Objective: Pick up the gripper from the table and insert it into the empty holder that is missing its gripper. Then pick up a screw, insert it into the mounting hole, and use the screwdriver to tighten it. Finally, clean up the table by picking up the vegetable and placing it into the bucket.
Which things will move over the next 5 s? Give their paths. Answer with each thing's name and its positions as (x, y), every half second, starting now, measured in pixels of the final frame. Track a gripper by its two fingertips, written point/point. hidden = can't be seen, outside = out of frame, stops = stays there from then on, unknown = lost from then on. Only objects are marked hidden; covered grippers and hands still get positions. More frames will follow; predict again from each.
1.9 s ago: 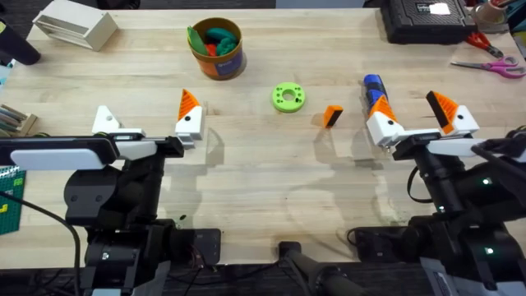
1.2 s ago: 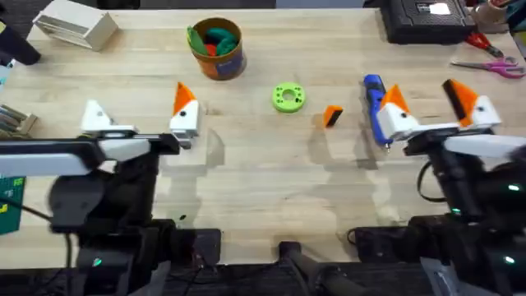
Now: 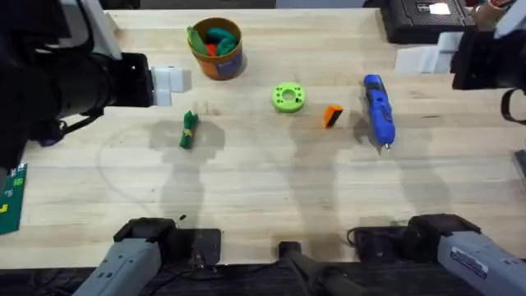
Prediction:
left gripper: (86, 92)/(178, 86) (99, 99)/(183, 95) (119, 118)/(193, 115) (137, 128)/(200, 128) (150, 129)/(204, 134) (157, 127)/(196, 134) (163, 125)/(187, 134) (157, 113)/(176, 121) (142, 94)/(163, 100) (127, 76)/(150, 79) (118, 74)/(142, 77)

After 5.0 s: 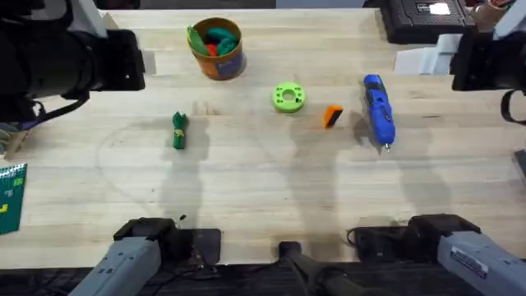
left gripper: (118, 74)/(142, 77) (98, 74)/(164, 76) (85, 74)/(175, 76) (83, 70)/(175, 71) (80, 64)/(174, 65) (75, 53)/(172, 52) (74, 47)/(173, 44) (78, 53)/(180, 49) (80, 62)/(185, 55) (85, 78)/(187, 69) (118, 88)/(205, 88)

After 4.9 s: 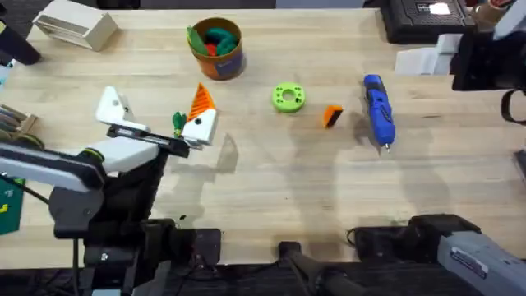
left gripper: (110, 86)/(201, 82) (147, 97)/(225, 112) (184, 107)/(250, 142) (207, 114)/(265, 161) stops
right gripper: (408, 70)/(480, 71) (408, 70)/(480, 71) (408, 70)/(480, 71) (408, 70)/(480, 71) (408, 70)/(480, 71) (408, 70)/(480, 71) (402, 70)/(475, 71) (366, 87)/(428, 86) (334, 102)/(387, 98) (323, 110)/(369, 107) (318, 118)/(353, 115)

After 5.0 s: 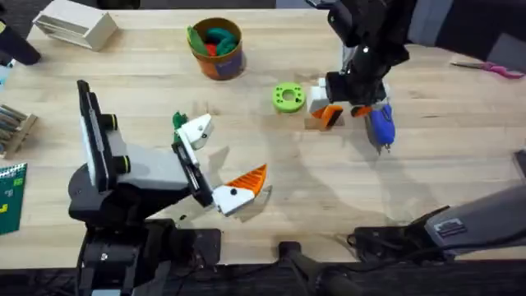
orange gripper finger with black pad: (332, 116) (333, 116) (338, 108) (338, 65) (329, 22) (304, 15) (284, 31) (274, 61) (263, 83) (253, 106) (240, 127)
right gripper: (318, 118)/(353, 115) (330, 117)/(338, 116) (334, 109)/(342, 109) (333, 65)/(340, 68) (322, 21)/(330, 28) (298, 16)/(306, 23) (281, 32)/(288, 40) (272, 61)/(278, 69) (264, 82)/(269, 89) (256, 103)/(260, 109) (243, 124)/(248, 130)

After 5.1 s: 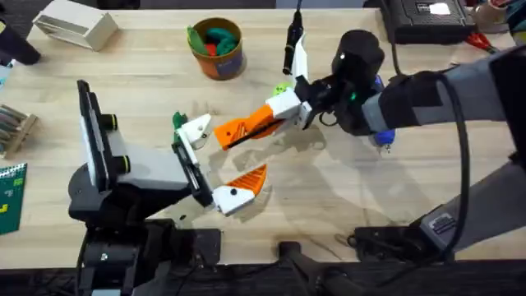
orange gripper finger with black pad: (238, 132) (231, 132) (228, 135) (223, 133) (217, 131) stops
right gripper: (241, 128)/(246, 134) (234, 129)/(239, 135) (231, 131)/(236, 136) (226, 128)/(231, 134) (221, 125)/(226, 132) (217, 124)/(222, 132) (214, 125)/(219, 132) (209, 122)/(222, 138) (222, 101)/(231, 121) (239, 90)/(253, 103) (258, 86)/(283, 86)

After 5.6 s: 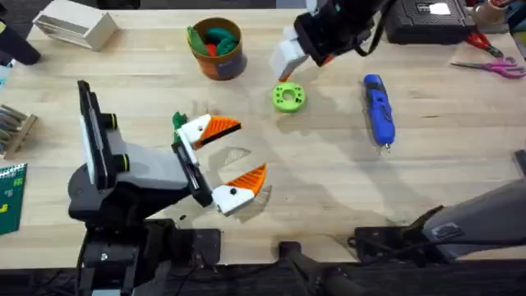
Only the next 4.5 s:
right gripper: (282, 81)/(319, 66) (283, 89)/(316, 75) (284, 97)/(313, 84) (285, 105)/(310, 93) (288, 105)/(306, 96) (289, 106)/(302, 99) (290, 106)/(299, 101) (291, 103)/(296, 101) stops

